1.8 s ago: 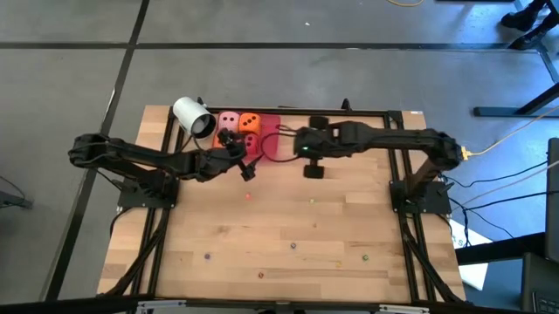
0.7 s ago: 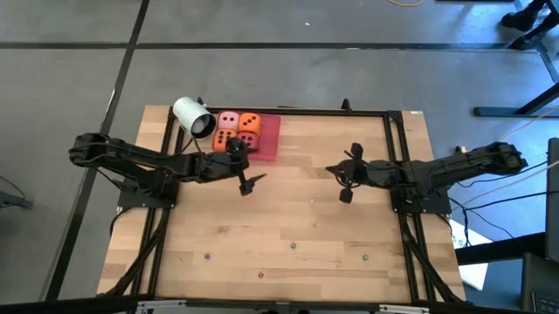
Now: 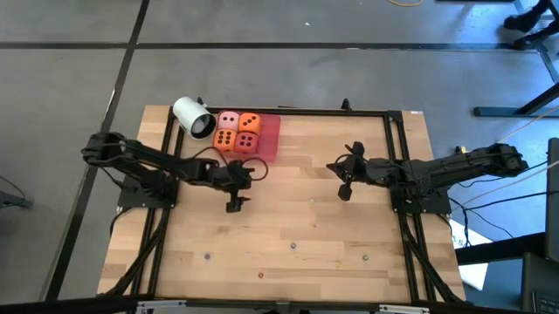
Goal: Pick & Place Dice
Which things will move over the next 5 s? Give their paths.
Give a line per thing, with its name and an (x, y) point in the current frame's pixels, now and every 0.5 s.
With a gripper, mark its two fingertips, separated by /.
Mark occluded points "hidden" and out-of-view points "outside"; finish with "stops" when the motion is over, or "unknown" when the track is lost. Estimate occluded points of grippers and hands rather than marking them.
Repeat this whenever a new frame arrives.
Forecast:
robot's left gripper: (251, 180)/(251, 196) (249, 184)/(249, 197) (249, 189)/(248, 199) (249, 190)/(248, 198) (249, 189)/(248, 194) (251, 189)/(251, 191) (273, 161)/(273, 163) (269, 129)/(270, 131) (269, 126)/(270, 128) (267, 123)/(269, 128) (267, 122)/(269, 130)

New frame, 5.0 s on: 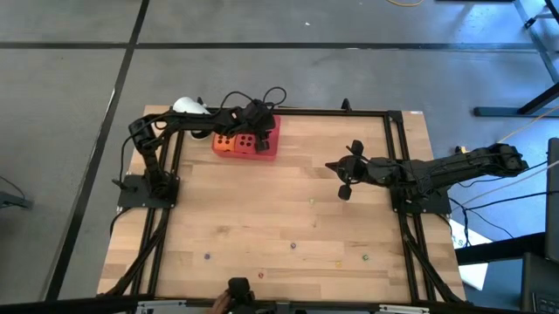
small light green die: (312, 201) (312, 201) (312, 201) (312, 201) (312, 201) (312, 201) (311, 200) (293, 173) (274, 146) hidden hidden
robot's left gripper: (267, 122)/(269, 130) (269, 123)/(271, 131) (256, 138)/(257, 147) (248, 153)/(249, 161) stops
robot's right gripper: (325, 165)/(326, 164) (325, 165)/(325, 164) (319, 182)/(319, 177) (314, 207)/(316, 195) (312, 207)/(314, 195) (311, 206)/(312, 199) (310, 204)/(311, 201) (298, 172)/(300, 169) (270, 143)/(271, 140) (261, 139)/(262, 136) (263, 140)/(266, 133)

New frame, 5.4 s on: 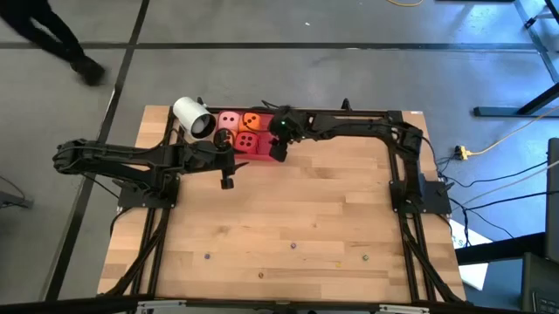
robot's left gripper: (246, 151)/(248, 159) (242, 175)/(242, 183) (221, 222)/(219, 230) (207, 247)/(204, 255) (210, 252)/(207, 260) (210, 251)/(207, 258) (216, 247)/(215, 250) (249, 202)/(248, 205) (265, 158)/(265, 161) (267, 140)/(267, 143) (271, 137)/(271, 140)
robot's right gripper: (269, 142)/(272, 134) (287, 154)/(290, 145) (296, 179)/(298, 170) (292, 180)/(295, 172) (292, 180)/(295, 172) (292, 180)/(295, 172) (290, 180)/(292, 171) (290, 178)/(292, 169) (305, 166)/(309, 158) (310, 151)/(314, 143) (297, 158)/(301, 150)

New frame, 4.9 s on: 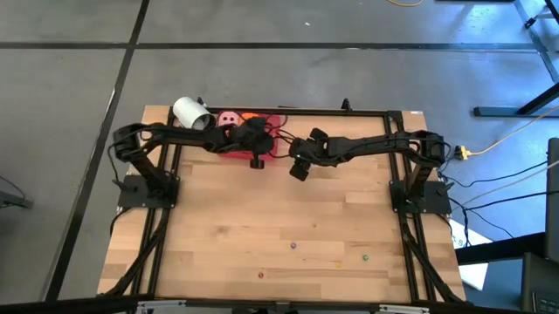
robot's left gripper: (272, 139)/(272, 142) (269, 135)/(269, 137) (268, 134)/(268, 138) (267, 131)/(268, 136) (255, 149)/(255, 151) (256, 165)/(256, 166) stops
robot's right gripper: (298, 157)/(302, 149) (297, 159)/(301, 151) (297, 159)/(301, 151) (295, 163)/(299, 155) (291, 195)/(292, 186) (315, 207)/(317, 197) (355, 241)/(355, 231) (366, 251)/(363, 241) (364, 257)/(360, 247) (367, 264)/(363, 254) (366, 262)/(363, 255)

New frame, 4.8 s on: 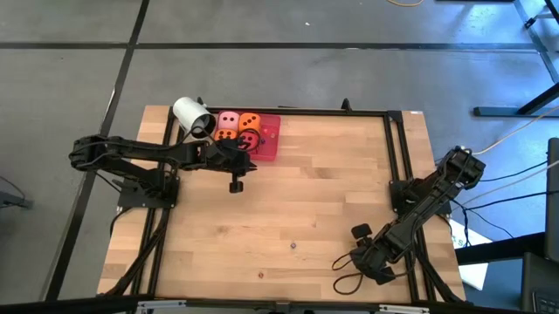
robot's right gripper: (367, 264)/(362, 255) (365, 260)/(363, 256) (360, 257)/(359, 253) (333, 248)/(331, 244) (302, 184)/(302, 180) (276, 152)/(277, 148) (263, 145)/(264, 142) (265, 143)/(266, 140) (267, 145)/(269, 142) stops

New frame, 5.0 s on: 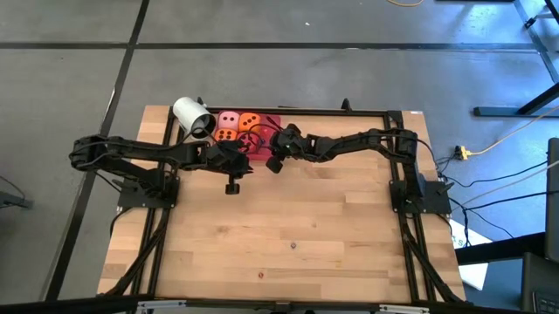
robot's left gripper: (253, 168)/(252, 169) (253, 168)/(253, 169) (253, 168)/(253, 169) (253, 168)/(253, 169) (253, 168)/(253, 169) (253, 168)/(253, 169) (253, 169)/(253, 171) (255, 182)/(255, 183) (259, 188)/(258, 189) stops
robot's right gripper: (269, 148)/(271, 145) (269, 148)/(271, 145) (267, 150)/(269, 146) (267, 150)/(269, 146) (267, 152)/(271, 143) (265, 146)/(269, 139) (268, 144)/(270, 139) (291, 153)/(292, 151) (313, 170)/(314, 169) (319, 164)/(319, 164) (313, 162)/(313, 162)

